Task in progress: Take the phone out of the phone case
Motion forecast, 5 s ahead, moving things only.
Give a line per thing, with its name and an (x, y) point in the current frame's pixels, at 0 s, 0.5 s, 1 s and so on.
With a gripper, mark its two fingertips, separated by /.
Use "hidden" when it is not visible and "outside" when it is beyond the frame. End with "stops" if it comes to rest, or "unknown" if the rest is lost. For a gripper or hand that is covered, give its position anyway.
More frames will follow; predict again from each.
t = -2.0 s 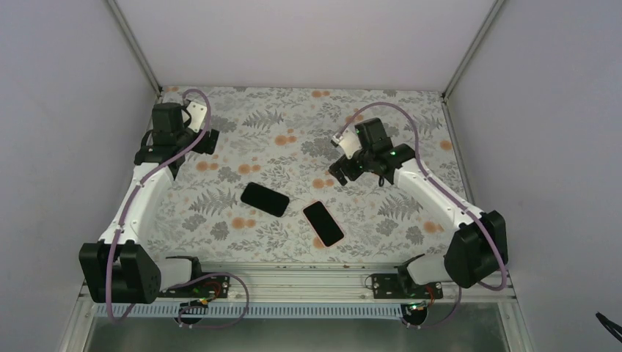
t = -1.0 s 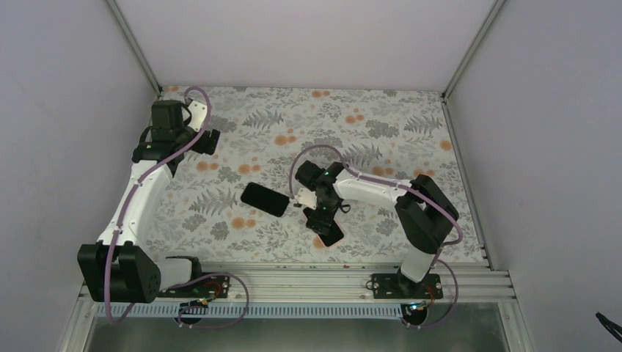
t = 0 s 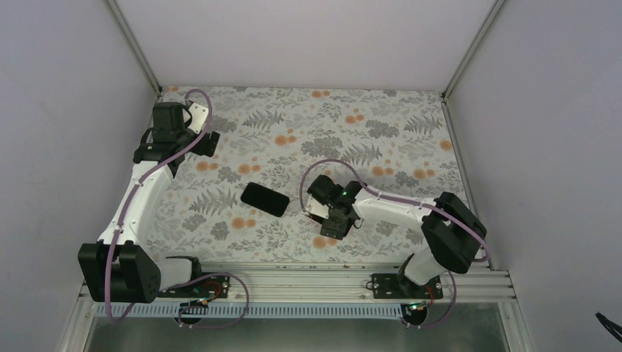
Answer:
black smartphone: (328, 220) (329, 219) (329, 218) (329, 217) (328, 211) (327, 205) (312, 174) (302, 159) (298, 156) (294, 157) (294, 160)
pink phone case: (328, 220) (329, 219) (329, 218) (329, 217) (328, 211) (327, 205) (312, 174) (302, 159) (298, 156) (294, 157) (294, 160)
robot's left gripper: (185, 122)/(216, 136) (190, 126)/(220, 141) (195, 128)/(224, 143) (199, 130)/(227, 145) (206, 132)/(232, 149) (232, 141)/(249, 159) (269, 148)/(278, 160) (278, 146)/(287, 152) (284, 148)/(291, 152) stops
robot's right gripper: (330, 231)/(337, 202) (321, 228)/(330, 201) (326, 234)/(337, 208) (330, 234)/(341, 209) (331, 233)/(340, 210) (332, 224)/(341, 204) (313, 182)/(325, 161) (304, 171)/(315, 150) (296, 168)/(308, 146) (296, 168)/(307, 146) (302, 177)/(317, 147)

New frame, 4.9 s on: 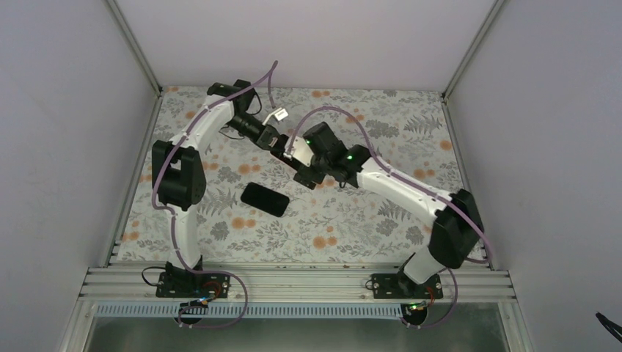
black smartphone: (294, 159) (291, 164) (288, 171) (289, 174) (291, 176) (293, 177) (293, 177) (293, 176) (295, 176) (301, 183) (304, 188)
pink phone case: (294, 159) (291, 164) (288, 171) (289, 174) (291, 176) (293, 177) (293, 177) (293, 176) (295, 176) (301, 183) (304, 188)
robot's left gripper: (287, 150)/(287, 150) (281, 153)/(281, 155) (279, 168)/(279, 170) (279, 169)/(279, 171) (280, 169)/(280, 172) (285, 171)/(285, 173) (285, 171)/(285, 174) (287, 172)/(286, 174) (287, 170)/(287, 172) (289, 172)/(289, 174) (295, 183)/(295, 185)
robot's right gripper: (297, 175)/(312, 146) (319, 190)/(332, 161) (317, 194)/(324, 167) (316, 187)/(323, 163) (322, 191)/(325, 170) (320, 194)/(321, 173) (319, 193)/(320, 174) (320, 192)/(322, 172) (320, 187)/(324, 167) (321, 185)/(325, 164) (317, 171)/(323, 149)

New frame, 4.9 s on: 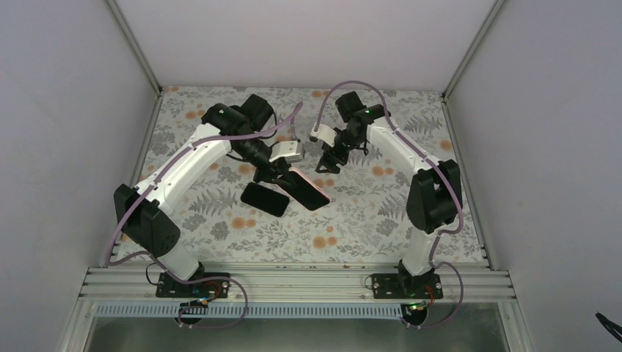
black smartphone: (305, 189) (298, 186) (298, 185) (299, 184) (297, 179) (297, 171) (297, 163) (297, 159) (294, 161) (290, 161) (289, 157)
pink phone case: (305, 189) (298, 186) (298, 185) (299, 184) (297, 179) (297, 171) (297, 163) (297, 159) (294, 161) (290, 161) (289, 157)
robot's left gripper: (295, 182)/(295, 185) (290, 180)/(290, 183) (290, 179)/(290, 182) (292, 178)/(292, 181) (291, 175)/(290, 177) (291, 168)/(290, 170) (289, 154)/(290, 156) (288, 151)/(289, 154) (287, 151)/(287, 154) (282, 153)/(283, 156) (281, 147)/(282, 149)
robot's right gripper: (317, 171)/(323, 149) (330, 191)/(336, 168) (329, 197)/(334, 172) (326, 196)/(331, 173) (324, 190)/(330, 168) (321, 175)/(332, 154) (315, 168)/(317, 147) (311, 166)/(308, 146) (299, 163)/(295, 146) (293, 167)/(290, 159) (292, 163)/(291, 162)

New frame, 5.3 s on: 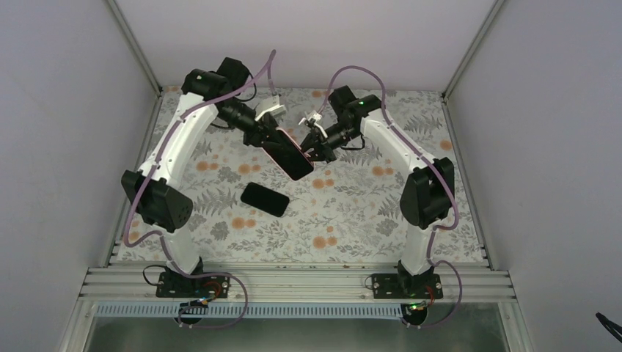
black smartphone: (289, 155) (298, 140) (312, 104) (317, 80) (320, 74) (320, 73) (320, 72) (319, 72) (318, 70) (318, 69) (311, 65)
pink phone case: (289, 155) (298, 140) (313, 104) (318, 80) (321, 74) (321, 73) (321, 72) (320, 72) (319, 70) (319, 69) (312, 65)
robot's left gripper: (284, 139)/(285, 144) (276, 103)/(280, 126) (286, 100)/(298, 127) (313, 93)/(328, 115) (312, 86)/(329, 104) (311, 85)/(330, 103) (314, 89)/(333, 106) (310, 87)/(331, 105) (310, 86)/(331, 102) (304, 84)/(326, 98) (300, 73)/(320, 85)
robot's right gripper: (293, 161)/(293, 160) (304, 150)/(304, 149) (316, 105)/(318, 104) (323, 89)/(325, 88) (325, 86)/(326, 86) (325, 85)/(326, 85) (325, 83)/(326, 83) (324, 83)/(326, 83) (324, 83)/(325, 82) (322, 81)/(323, 81) (315, 76)/(316, 76)

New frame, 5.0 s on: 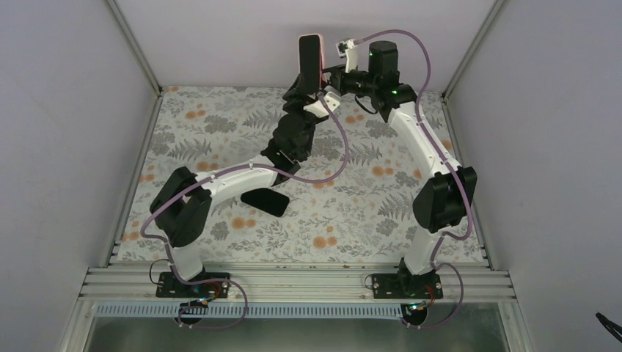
black smartphone: (310, 64) (309, 64) (310, 65) (310, 65) (306, 70) (274, 101) (232, 131) (215, 164) (222, 182) (225, 182) hidden
pink phone case: (311, 64) (310, 64) (311, 65) (311, 65) (307, 70) (313, 107) (330, 147) (340, 168) (345, 170) stops
robot's left gripper: (300, 73)/(319, 84) (302, 78)/(314, 83) (306, 80)/(312, 83) (310, 83)/(312, 83) (306, 86)/(308, 87) (268, 89)/(269, 90) (235, 137)/(236, 138) (220, 169)/(221, 170) (224, 184)/(225, 187) (238, 171)/(242, 197) (214, 111)/(235, 144)
robot's right gripper: (314, 76)/(315, 75) (310, 78)/(311, 77) (310, 78)/(310, 78) (311, 80)/(312, 80) (312, 82)/(312, 82) (341, 108)/(342, 107) (343, 153)/(344, 153) (346, 174)/(347, 173) (350, 175)/(354, 174) (370, 173)/(384, 161) (321, 193)/(332, 167)

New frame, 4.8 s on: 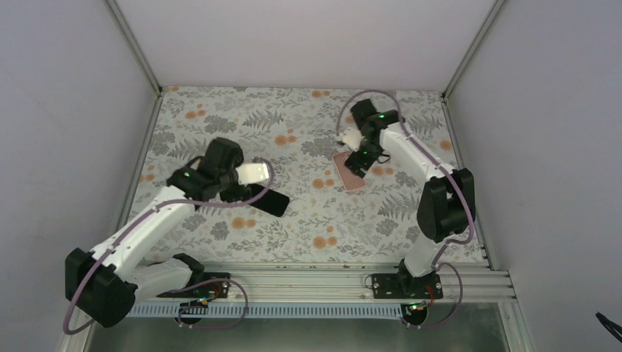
phone in black case: (265, 199) (265, 199) (265, 199) (265, 199) (265, 199) (265, 193) (265, 179) (263, 173) (260, 166) (255, 158) (253, 156)
robot's left gripper: (239, 156)/(247, 187) (181, 78)/(213, 106) (177, 92)/(212, 113) (178, 92)/(213, 112) (183, 99)/(216, 116) (206, 119)/(232, 134) (239, 148)/(250, 155) (236, 144)/(246, 149) (229, 143)/(238, 147) (237, 147)/(244, 149) (242, 150)/(245, 150)
robot's right gripper: (354, 174)/(371, 152) (288, 209)/(295, 182) (261, 207)/(271, 182) (263, 215)/(273, 191) (269, 212)/(277, 192) (274, 208)/(281, 188) (271, 186)/(279, 164) (270, 183)/(278, 160) (269, 179)/(277, 156) (258, 166)/(267, 143) (259, 167)/(268, 144)

